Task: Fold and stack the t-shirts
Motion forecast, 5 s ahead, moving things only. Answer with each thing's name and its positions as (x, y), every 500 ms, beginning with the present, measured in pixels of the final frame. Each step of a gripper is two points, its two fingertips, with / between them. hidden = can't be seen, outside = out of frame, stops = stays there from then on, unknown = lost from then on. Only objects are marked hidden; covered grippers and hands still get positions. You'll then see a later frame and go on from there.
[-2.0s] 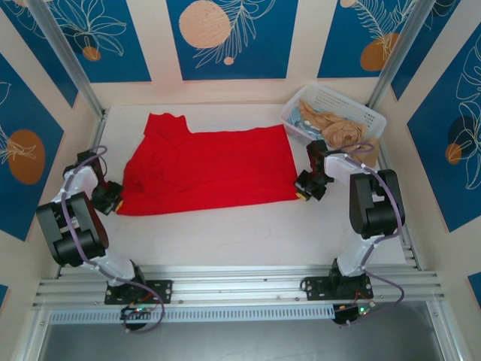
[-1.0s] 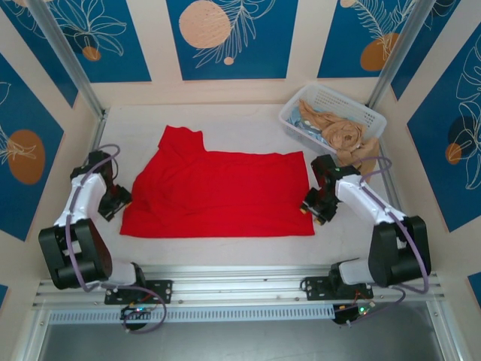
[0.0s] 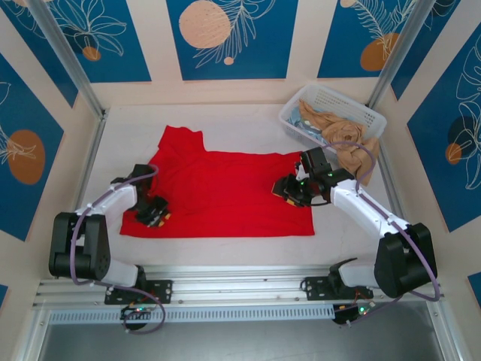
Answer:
red t-shirt: (215, 190) (215, 190) (217, 188) (217, 188) (217, 188) (216, 188) (215, 187) (214, 188) (208, 193) (202, 198) (199, 200)
robot's left gripper: (164, 222)/(167, 219) (169, 204)/(169, 204) (188, 177)/(190, 176) (162, 178)/(172, 176) (160, 199)/(160, 199) (141, 216)/(141, 216) (131, 215)/(133, 213) (153, 190)/(154, 189) (142, 210)/(142, 209) (135, 208)/(137, 205) (142, 197)/(147, 194)
robot's right gripper: (275, 192)/(285, 198) (277, 192)/(286, 198) (277, 193)/(285, 199) (277, 194)/(283, 199) (285, 202)/(289, 205) (295, 220)/(298, 222) (298, 216)/(303, 220) (293, 205)/(298, 208) (285, 214)/(289, 216) (290, 214)/(294, 216) (289, 207)/(296, 211)

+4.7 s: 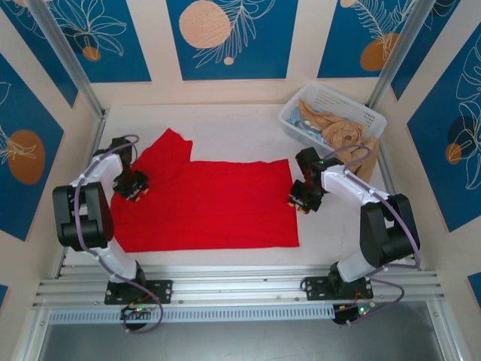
robot's left gripper: (140, 198)/(144, 194) (142, 193)/(147, 190) (139, 177)/(145, 172) (148, 138)/(156, 131) (162, 130)/(173, 124) (165, 136)/(172, 133) (166, 139)/(166, 139) (162, 126)/(162, 126) (161, 130)/(161, 130) (149, 132)/(149, 132) (154, 130)/(154, 130)
robot's right gripper: (293, 205)/(299, 209) (289, 208)/(295, 212) (299, 210)/(299, 210) (291, 174)/(298, 178) (285, 163)/(294, 168) (287, 161)/(296, 166) (288, 157)/(296, 162) (287, 151)/(294, 154) (282, 153)/(292, 156) (278, 157)/(287, 159) (282, 159)/(292, 160)

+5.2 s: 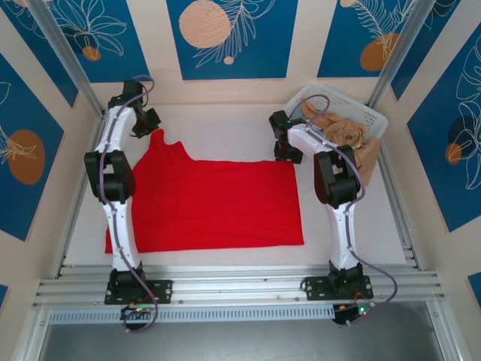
red t-shirt: (201, 201) (201, 200) (202, 206) (203, 216) (204, 218) stops
robot's left gripper: (155, 130)/(155, 130) (156, 129)/(156, 129) (139, 144)/(139, 144) (120, 187)/(120, 187) (117, 216)/(117, 216) (119, 234)/(119, 234) (123, 239)/(123, 239) (124, 236)/(124, 236) stops
robot's right gripper: (285, 159)/(295, 161) (290, 162)/(290, 162) (290, 159)/(290, 159) (295, 185)/(295, 186) (296, 195)/(296, 195) (298, 205)/(298, 205) (301, 205)/(308, 208) (299, 207)/(307, 212) (300, 208)/(307, 215) (300, 211)/(302, 213) (301, 213)/(301, 214)

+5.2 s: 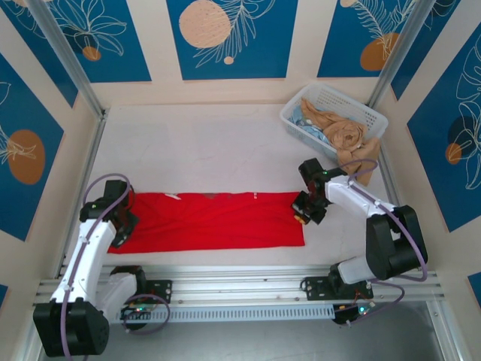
red t-shirt: (204, 222) (204, 222) (204, 222) (204, 222) (204, 213) (204, 203) (204, 194) stops
robot's left gripper: (123, 233)/(123, 233) (119, 234)/(119, 234) (116, 200)/(125, 192) (123, 196)/(132, 188) (118, 194)/(118, 194) (123, 177)/(124, 177) (125, 173)/(134, 165) (160, 197)/(170, 193) (161, 192)/(170, 190) (166, 192)/(166, 192) (178, 218)/(179, 218)
robot's right gripper: (300, 219)/(300, 219) (302, 222)/(307, 225) (295, 202)/(301, 205) (286, 192)/(292, 196) (290, 196)/(290, 196) (289, 180)/(289, 180) (280, 163)/(288, 166) (249, 169)/(258, 173) stops

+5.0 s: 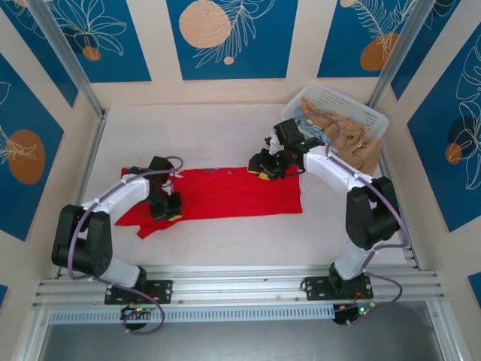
robot's left gripper: (178, 218)/(178, 218) (173, 219)/(180, 215) (128, 187)/(132, 182) (132, 188)/(134, 186) (125, 187)/(125, 187) (127, 194)/(133, 188) (128, 200)/(134, 195) (129, 197)/(129, 197) (125, 206)/(125, 206) (125, 219)/(135, 211) (128, 229)/(136, 220)
robot's right gripper: (249, 170)/(256, 174) (250, 176)/(257, 179) (255, 175)/(260, 178) (261, 173)/(265, 176) (266, 178)/(271, 181) (267, 178)/(271, 181) (266, 179)/(271, 181) (267, 179)/(271, 181) (267, 179)/(271, 182) (262, 174)/(269, 177) (251, 163)/(258, 166)

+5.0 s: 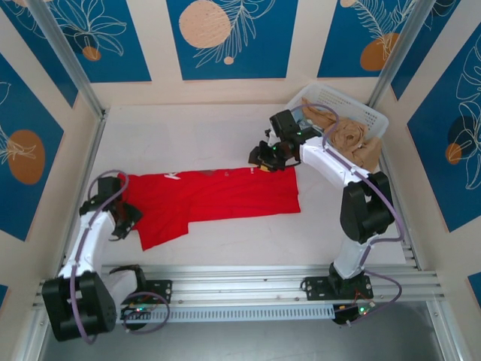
red t-shirt: (200, 199) (200, 199) (200, 199) (200, 199) (201, 198) (202, 197) (204, 196) (204, 196) (208, 189) (232, 178) (231, 178)
robot's left gripper: (128, 230)/(136, 220) (129, 213)/(135, 208) (125, 212)/(133, 207) (130, 207)/(130, 207) (127, 187)/(127, 187) (127, 176)/(127, 176) (123, 178)/(130, 173) (148, 191)/(154, 185) (157, 188)/(164, 182) (199, 141)/(204, 135) (218, 128)/(222, 121)
robot's right gripper: (251, 163)/(258, 166) (252, 167)/(259, 171) (250, 165)/(257, 168) (250, 165)/(257, 168) (252, 166)/(258, 169) (252, 166)/(258, 170) (253, 167)/(259, 170) (269, 175)/(275, 178) (279, 183)/(285, 185) (277, 222)/(283, 224) (244, 229)/(251, 231)

